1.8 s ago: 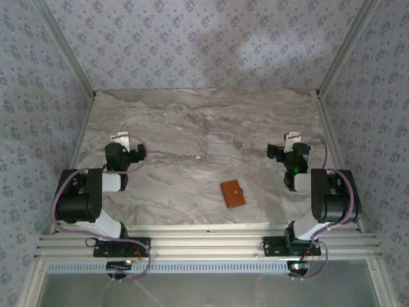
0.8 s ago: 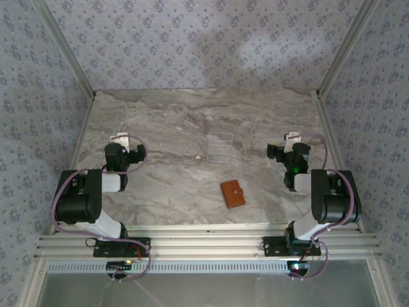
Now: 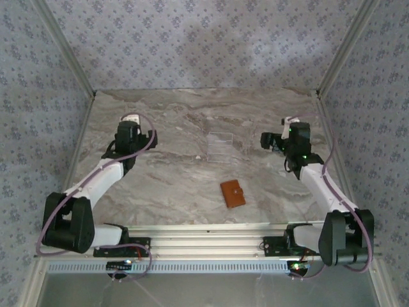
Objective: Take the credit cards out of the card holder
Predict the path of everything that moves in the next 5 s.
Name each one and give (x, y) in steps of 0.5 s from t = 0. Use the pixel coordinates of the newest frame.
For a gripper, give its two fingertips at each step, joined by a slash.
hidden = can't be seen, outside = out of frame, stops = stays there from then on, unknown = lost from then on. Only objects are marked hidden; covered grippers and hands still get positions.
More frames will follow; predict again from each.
brown leather card holder: (233, 194) (233, 194) (233, 194) (232, 194) (226, 195) (218, 194) (209, 192) (205, 192) stops
robot's left gripper: (128, 135)/(150, 133) (164, 154)/(184, 151) (168, 171)/(188, 166) (167, 174)/(187, 169) (167, 174)/(187, 169) (167, 175)/(186, 171) (168, 179)/(186, 174) (171, 179)/(189, 173) (173, 179)/(190, 173) (172, 184)/(188, 177) (172, 185)/(188, 178)
robot's right gripper: (265, 136)/(287, 138) (244, 156)/(259, 157) (231, 179)/(246, 178) (231, 193)/(246, 192) (224, 197)/(236, 198) (217, 195)/(227, 197) (204, 192)/(217, 195) (212, 190)/(223, 182) (211, 194)/(211, 179) (208, 192)/(208, 181) (208, 195)/(208, 184)

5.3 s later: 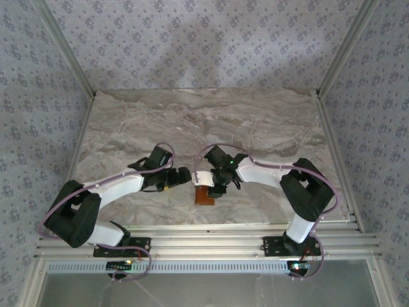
brown leather card holder: (205, 192) (205, 192) (204, 192) (201, 191) (199, 191) stops
robot's left gripper: (172, 185)/(188, 178) (174, 184)/(190, 178) (187, 182)/(194, 178) (192, 179)/(195, 177) (189, 182)/(192, 180) (174, 180)/(180, 176) (168, 176)/(178, 170) (168, 177)/(178, 171) (173, 179)/(183, 173) (180, 181)/(190, 177) (183, 182)/(195, 176)
robot's right gripper: (208, 194)/(208, 186) (208, 194)/(208, 187) (208, 193)/(208, 188) (201, 188)/(201, 185) (201, 190)/(203, 179) (199, 175)/(209, 170) (199, 182)/(214, 181) (201, 185)/(214, 185) (207, 187)/(214, 186) (210, 185)/(211, 185) (207, 182)/(208, 182)

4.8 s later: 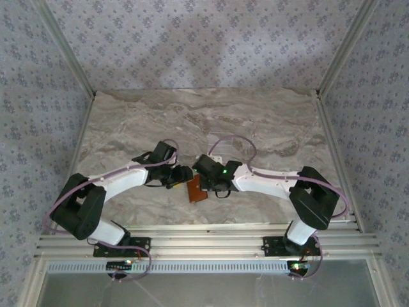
brown leather card holder: (197, 189) (195, 189) (194, 189) (194, 189) (195, 190) (196, 189) (195, 188) (198, 187) (202, 187) (207, 187) (212, 187)
robot's left gripper: (181, 183)/(192, 179) (185, 180)/(197, 174) (184, 184)/(196, 179) (179, 184)/(191, 180) (176, 185)/(183, 183) (180, 186)/(184, 185) (180, 183)/(185, 181) (174, 179)/(181, 177) (184, 185)/(191, 184) (192, 185)/(198, 184) (195, 185)/(201, 184)
robot's right gripper: (208, 183)/(209, 183) (205, 182)/(206, 182) (203, 182)/(203, 182) (205, 182)/(205, 182) (211, 183)/(211, 183) (214, 179)/(214, 179) (208, 177)/(208, 177) (203, 176)/(204, 176) (217, 178)/(217, 178) (235, 185)/(235, 185) (239, 188)/(242, 188)

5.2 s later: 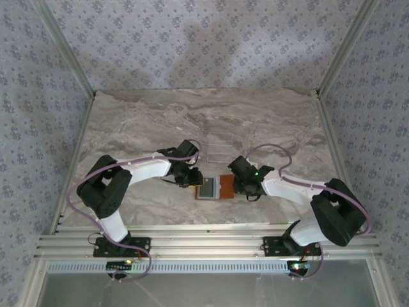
robot's right gripper: (239, 187)/(245, 188) (234, 176)/(244, 177) (211, 175)/(219, 176) (214, 183)/(221, 184) (220, 187)/(225, 188) (220, 184)/(226, 184) (222, 179)/(233, 178) (231, 180)/(245, 179) (217, 180)/(239, 178) (229, 180)/(250, 179) (244, 185)/(264, 186)

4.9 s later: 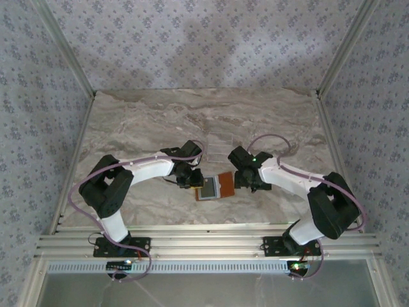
robot's right gripper: (242, 183)/(263, 184) (243, 182)/(263, 182) (229, 167)/(246, 167) (212, 176)/(219, 177) (217, 181)/(223, 182) (214, 182)/(220, 183) (214, 183)/(221, 184) (215, 183)/(221, 183) (214, 181)/(221, 182) (214, 185)/(222, 186) (215, 185)/(222, 186)

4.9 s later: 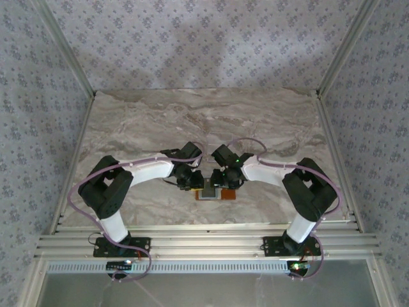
robot's right gripper: (215, 185)/(222, 186) (217, 185)/(222, 186) (216, 181)/(223, 182) (212, 182)/(218, 183) (213, 184)/(218, 185) (213, 185)/(216, 186) (212, 184)/(214, 185) (213, 185)/(214, 185) (215, 182)/(217, 183) (213, 185)/(215, 186) (213, 185)/(214, 186)

